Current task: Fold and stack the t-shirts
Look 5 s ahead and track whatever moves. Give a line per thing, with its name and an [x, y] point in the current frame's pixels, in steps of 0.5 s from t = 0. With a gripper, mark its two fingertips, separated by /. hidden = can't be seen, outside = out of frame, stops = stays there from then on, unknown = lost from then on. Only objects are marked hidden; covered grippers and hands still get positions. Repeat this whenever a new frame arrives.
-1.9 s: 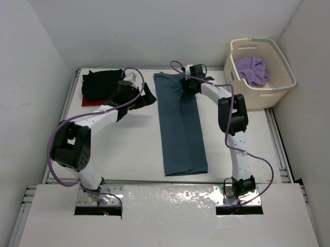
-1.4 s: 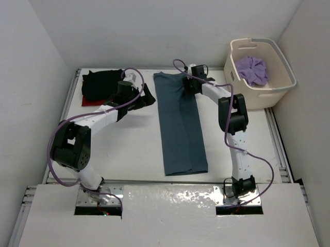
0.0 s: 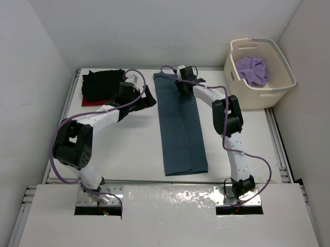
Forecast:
teal t-shirt: [180, 126] [180, 125] [180, 125] [180, 124] [180, 124] [180, 124] [180, 124] [180, 123] [179, 113] [179, 106] [178, 104]
robot's left gripper: [141, 106]/[156, 102] [142, 107]/[157, 103] [143, 108]/[158, 104] [144, 106]/[159, 102] [153, 134]/[169, 133] [157, 178]/[172, 178] [170, 179]/[171, 179] [171, 169]/[172, 169] [168, 147]/[169, 147] [166, 116]/[166, 115] [164, 109]/[165, 109]
robot's right gripper: [185, 94]/[190, 91] [190, 92]/[190, 92] [194, 91]/[195, 90] [195, 97]/[203, 95] [198, 124]/[216, 122] [197, 166]/[212, 165] [200, 172]/[210, 173] [204, 166]/[204, 166] [201, 142]/[201, 142] [197, 112]/[197, 112] [195, 108]/[195, 108]

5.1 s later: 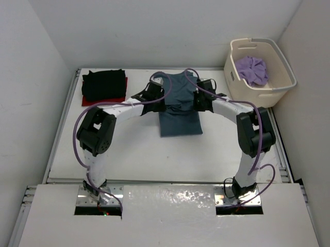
teal t-shirt: [178, 104] [178, 104] [178, 104] [180, 105] [181, 115] [181, 130] stops
robot's left gripper: [165, 108]/[166, 108] [153, 105]/[169, 102] [153, 128]/[168, 126] [163, 134]/[169, 133] [164, 144]/[164, 144] [153, 157]/[170, 158] [146, 117]/[162, 115] [148, 116]/[164, 114] [146, 115]/[162, 113] [148, 116]/[163, 114] [148, 119]/[164, 116]
robot's right gripper: [195, 108]/[195, 108] [187, 104]/[199, 105] [190, 122]/[205, 123] [197, 130]/[203, 131] [200, 145]/[200, 145] [201, 158]/[212, 159] [205, 112]/[215, 114] [203, 103]/[207, 104] [201, 100]/[201, 100] [186, 101]/[187, 101] [180, 102]/[186, 103]

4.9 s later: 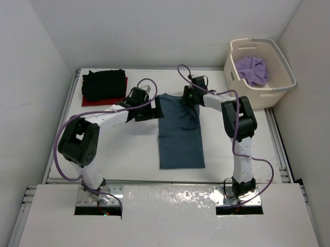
teal t-shirt: [180, 132] [180, 131] [180, 131] [180, 131] [180, 131] [181, 131] [181, 124] [183, 116] [181, 108] [180, 103] [179, 103]
robot's left gripper: [148, 119]/[163, 116] [148, 119]/[164, 117] [149, 120]/[164, 118] [151, 160]/[167, 161] [160, 170]/[167, 171] [166, 168]/[167, 169] [172, 156]/[172, 156] [171, 119]/[171, 119] [166, 94]/[167, 94] [164, 89]/[165, 89] [154, 90]/[167, 87]
robot's right gripper: [182, 103]/[185, 103] [174, 95]/[187, 96] [183, 101]/[198, 101] [197, 147]/[213, 145] [196, 167]/[206, 168] [199, 165]/[203, 166] [200, 152]/[201, 152] [205, 115]/[205, 116] [203, 93]/[203, 93] [197, 84]/[197, 85] [185, 82]/[199, 86]

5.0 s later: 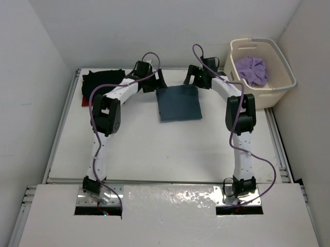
teal t-shirt: [179, 103] [179, 103] [179, 103] [177, 102] [166, 100] [139, 93] [126, 87] [120, 82] [113, 78] [108, 75] [104, 75]
robot's left gripper: [155, 90]/[167, 87] [150, 99]/[164, 95] [157, 100]/[166, 98] [165, 98]/[166, 98] [154, 90]/[155, 91] [128, 78]/[129, 79] [121, 68]/[122, 69] [113, 63]/[115, 63] [106, 60]/[107, 61] [97, 59]/[98, 60] [90, 64]/[92, 65]
robot's right gripper: [185, 83]/[199, 86] [189, 86]/[204, 88] [194, 98]/[209, 99] [197, 98]/[213, 98] [205, 101]/[223, 101] [208, 100]/[227, 101] [209, 100]/[227, 101] [209, 101]/[227, 102] [207, 103]/[225, 103] [207, 104]/[224, 105] [205, 106]/[223, 106]

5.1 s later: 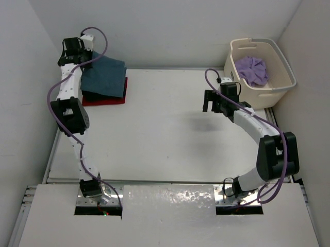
purple t-shirt: [252, 72] [252, 72] [252, 72] [252, 72] [251, 72] [250, 72] [249, 71] [248, 70] [229, 73] [191, 82] [186, 112]
robot's left gripper: [90, 63]/[91, 63] [76, 58]/[94, 61] [82, 47]/[102, 43] [115, 71]/[133, 67] [123, 70]/[140, 67] [124, 70]/[141, 68] [120, 68]/[138, 65] [112, 67]/[131, 64] [114, 71]/[133, 67] [116, 84]/[134, 79] [119, 120]/[134, 113]
robot's right gripper: [204, 107]/[222, 107] [202, 105]/[219, 106] [215, 72]/[235, 72] [252, 56]/[269, 62] [256, 71]/[268, 80] [258, 62]/[267, 73] [249, 78]/[254, 83] [249, 81]/[250, 81] [242, 29]/[242, 29] [202, 46]/[205, 45] [216, 109]/[235, 111]

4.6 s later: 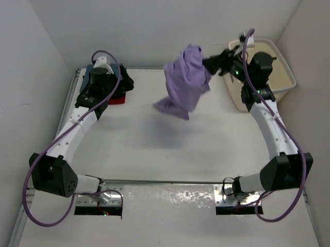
purple t-shirt: [185, 83] [187, 117] [188, 138] [188, 137] [189, 127] [190, 104] [174, 112] [130, 148] [134, 143] [145, 138] [153, 136]
robot's left gripper: [115, 86]/[133, 81] [122, 126]/[138, 119] [138, 148]/[152, 144] [152, 144]/[153, 144] [150, 129]/[151, 129] [129, 81]/[130, 81] [74, 56]/[75, 55] [126, 59]/[126, 59] [168, 81]/[168, 81] [215, 102]/[228, 106] [141, 71]/[158, 71]
robot's right gripper: [202, 59]/[210, 56] [212, 114]/[230, 114] [188, 147]/[200, 135] [189, 153]/[197, 144] [202, 137]/[203, 137] [253, 91]/[254, 91] [298, 72]/[299, 72] [244, 83]/[245, 83] [228, 101]/[228, 101] [232, 105]/[234, 105] [205, 109]/[222, 105]

